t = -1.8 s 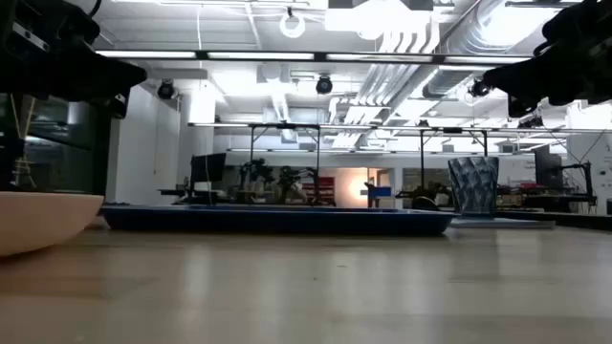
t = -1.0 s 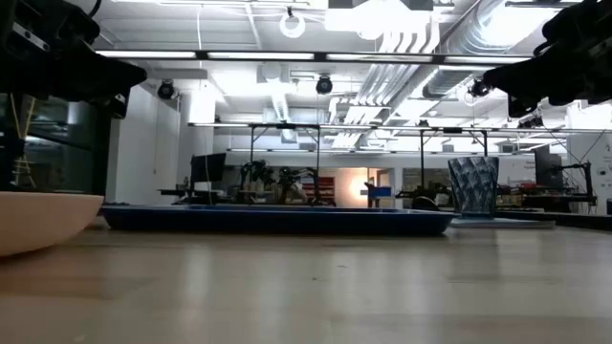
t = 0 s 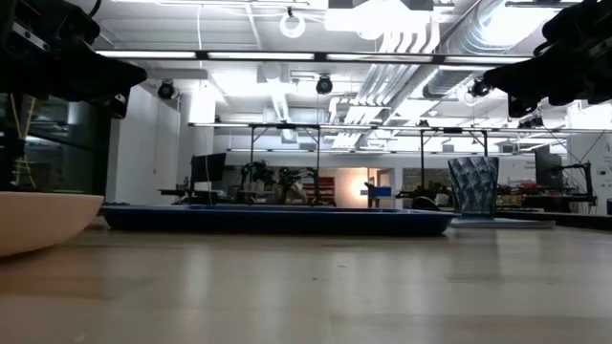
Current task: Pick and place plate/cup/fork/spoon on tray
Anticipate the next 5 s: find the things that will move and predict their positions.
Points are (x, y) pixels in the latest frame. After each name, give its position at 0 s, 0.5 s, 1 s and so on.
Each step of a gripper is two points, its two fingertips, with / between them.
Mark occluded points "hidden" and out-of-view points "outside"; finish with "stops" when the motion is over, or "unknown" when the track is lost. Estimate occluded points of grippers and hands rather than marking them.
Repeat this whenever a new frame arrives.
faceted blue cup: (473, 187) (473, 187) (473, 187) (473, 187) (473, 187) (473, 187) (473, 187) (473, 187) (476, 185) (413, 146) (387, 159)
robot's right gripper: (486, 78)/(486, 78) (486, 78)/(486, 78) (486, 78)/(486, 78) (486, 79)/(486, 79) (487, 45)/(487, 45) (455, 67)/(461, 70) (447, 138)/(462, 136) (448, 170)/(463, 168) (458, 176)/(462, 175) (400, 121)/(400, 121) (369, 168)/(369, 168)

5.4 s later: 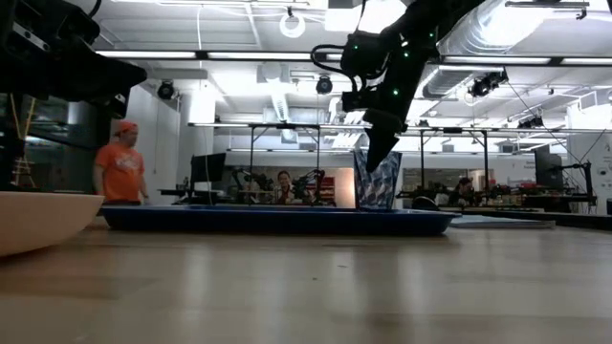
robot's left gripper: (146, 78)/(146, 78) (146, 78)/(146, 78) (146, 78)/(146, 78) (146, 78)/(146, 78) (146, 78)/(146, 78) (146, 78)/(146, 78) (146, 78)/(146, 78) (151, 62)/(151, 62) (167, 73)/(167, 71) (158, 129)/(171, 127) (139, 186)/(156, 187)
robot's right gripper: (371, 170)/(371, 170) (371, 171)/(371, 171) (371, 171)/(372, 171) (367, 170)/(368, 170) (362, 148)/(364, 148) (385, 113)/(385, 115) (407, 74)/(407, 78) (405, 54)/(405, 58) (405, 65)/(407, 68) (397, 90)/(399, 92) (399, 91)/(403, 93)

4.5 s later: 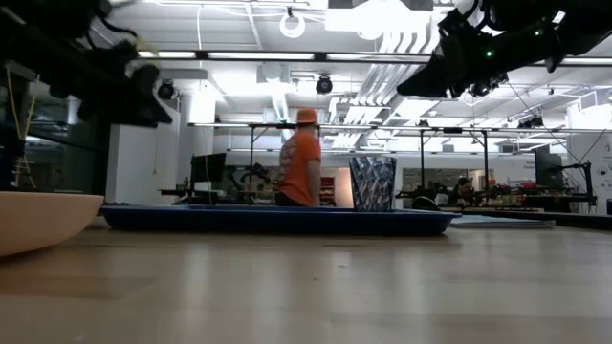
metal spoon with wooden handle: hidden hidden hidden hidden hidden hidden (199, 9) (240, 9) (271, 12) (288, 17) (293, 23)
robot's left gripper: (158, 129)/(171, 127) (139, 186)/(156, 187) (142, 206)/(159, 208) (146, 214)/(160, 217) (147, 214)/(148, 214) (165, 148)/(165, 148) outside outside outside outside outside
robot's right gripper: (397, 90)/(399, 92) (399, 91)/(403, 93) (399, 91)/(403, 93) (399, 90)/(403, 93) (399, 90)/(403, 93) (398, 86)/(402, 89) (396, 6)/(389, 17) (334, 34)/(328, 54) (277, 38)/(274, 60) (264, 12)/(263, 36) (265, 41)/(265, 44)

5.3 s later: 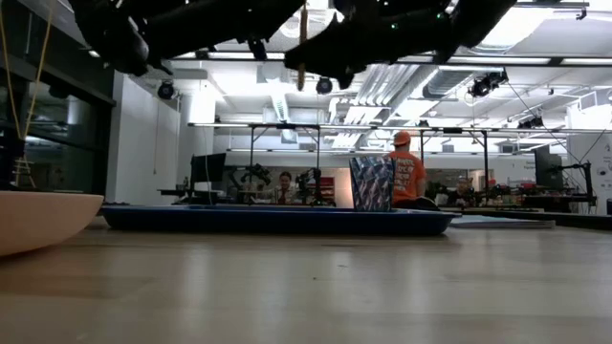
metal spoon with wooden handle: (304, 35) (376, 115) (381, 120) (354, 109) (342, 115) (333, 118) (324, 119) (291, 104) (305, 93) (320, 99) (338, 110)
robot's left gripper: outside (268, 35)/(270, 30) (279, 83)/(283, 79) (313, 74)/(319, 57) (318, 74)/(332, 64) (309, 89)/(325, 85) (316, 88)/(317, 88) (297, 66)/(297, 65) (308, 48)/(308, 47) (329, 60)/(330, 59) (323, 65)/(325, 61)
robot's right gripper: (287, 60)/(287, 62) (392, 156)/(394, 156) (391, 158)/(394, 158) (352, 141)/(355, 141) (345, 150)/(348, 150) (328, 157)/(331, 157) (323, 156)/(329, 157) (349, 155)/(354, 156) (313, 102)/(317, 112) (309, 98)/(312, 105) (321, 111)/(321, 112)

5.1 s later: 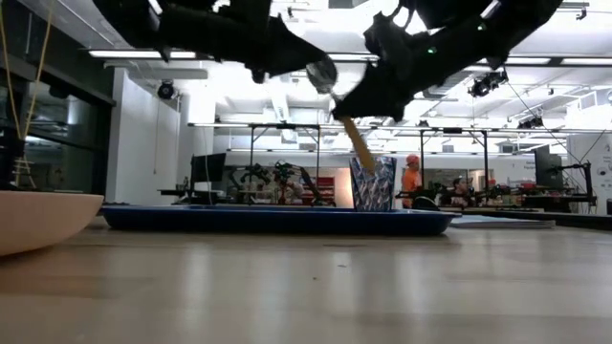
metal spoon with wooden handle: (341, 113) (408, 140) (380, 177) (382, 193) (386, 197) (389, 200) (392, 202) (392, 209) (390, 216) stops
robot's left gripper: (316, 61)/(319, 56) (281, 29)/(284, 20) (276, 28)/(278, 19) (276, 27)/(278, 18) (276, 29)/(278, 19) (276, 29)/(278, 20) stops
robot's right gripper: (333, 114)/(333, 115) (395, 136)/(395, 138) (368, 171)/(369, 172) (372, 202)/(372, 203) (377, 206)/(378, 208) (379, 209)/(381, 212) (382, 214)/(384, 216) (385, 217)/(393, 223) (385, 208)/(391, 214) (355, 191)/(361, 194) (358, 199)/(372, 201)

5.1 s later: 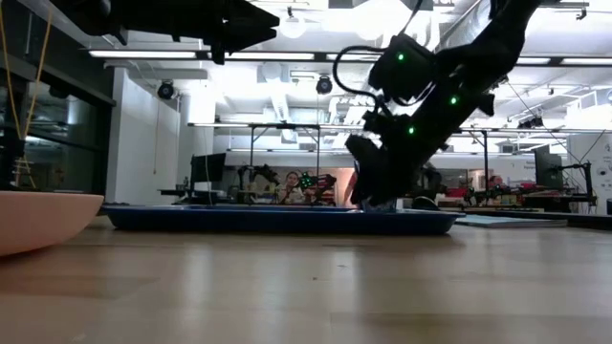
metal spoon with wooden handle: (390, 216) (388, 216) (384, 213) (373, 197) (352, 159) (327, 99) (302, 50) (298, 43) (292, 47) (274, 65) (260, 92)
robot's left gripper: (276, 33)/(278, 24) (276, 33)/(278, 24) (276, 33)/(278, 24) (274, 34)/(276, 25) (259, 30)/(261, 21) (264, 53)/(266, 45) (293, 58)/(289, 44) (303, 55)/(299, 41) (297, 59)/(297, 58) (272, 69)/(272, 67) (267, 105)/(268, 105)
robot's right gripper: (352, 202)/(370, 204) (352, 215)/(371, 215) (359, 222)/(363, 222) (346, 187)/(346, 187) (330, 158)/(330, 158) (315, 70)/(315, 70) (288, 21)/(288, 21) (288, 19)/(288, 19) (288, 28)/(288, 29) (287, 45)/(291, 58) (298, 75)/(310, 83)

